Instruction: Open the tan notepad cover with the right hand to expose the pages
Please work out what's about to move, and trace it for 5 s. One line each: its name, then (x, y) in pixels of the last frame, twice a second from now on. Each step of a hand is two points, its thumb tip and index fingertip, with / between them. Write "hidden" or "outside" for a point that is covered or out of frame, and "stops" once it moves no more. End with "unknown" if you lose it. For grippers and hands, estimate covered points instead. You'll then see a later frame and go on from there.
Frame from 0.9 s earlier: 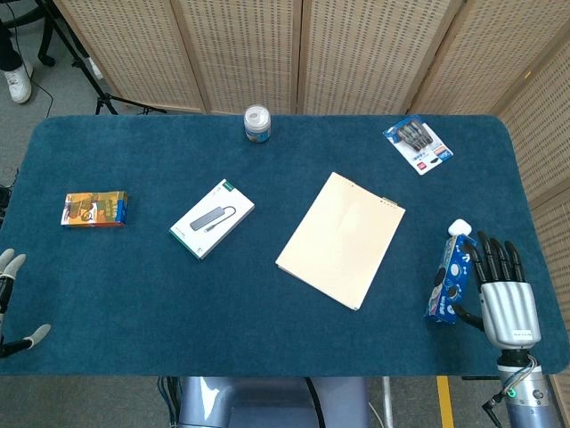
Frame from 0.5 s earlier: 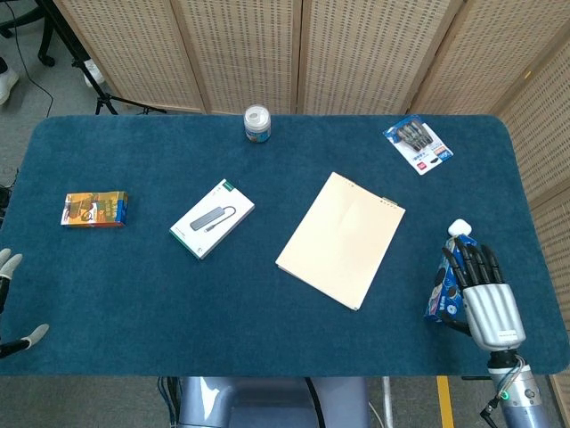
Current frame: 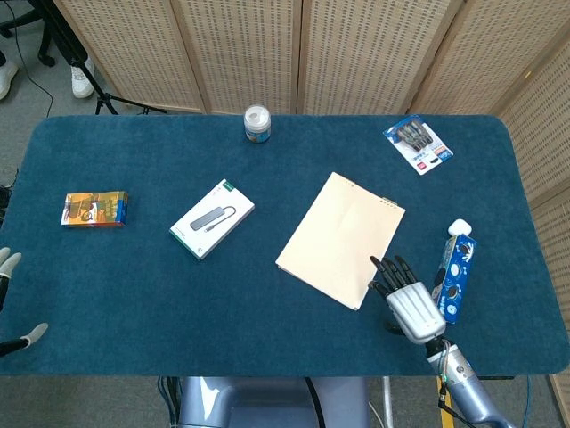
right hand: (387, 326)/(370, 285) (376, 321)/(363, 290) (373, 318)/(363, 292) (370, 315)/(362, 294) (366, 310)/(359, 294) (358, 307)/(353, 289) (349, 300)/(346, 281) (346, 290)/(338, 266) (343, 283)/(335, 259) (337, 279)/(332, 264) (332, 290)/(326, 275)

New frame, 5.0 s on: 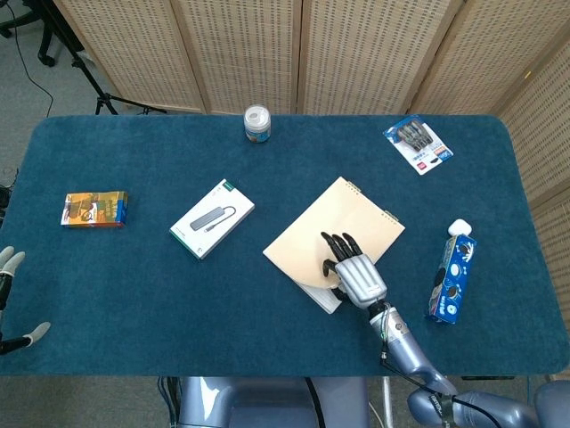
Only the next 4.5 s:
tan spiral notepad: (334, 243) (327, 265) (321, 292) (321, 310) (321, 321) (317, 317) (322, 295) (333, 275) (333, 268) (333, 268)
right hand: (332, 290)/(326, 275) (324, 308)/(317, 297) (322, 332)/(314, 324) (329, 352)/(320, 345) (328, 357)/(320, 352) (324, 301)/(321, 282) (355, 234)/(366, 210) (386, 197)/(410, 174) (395, 186)/(424, 126) (390, 239)/(385, 177)

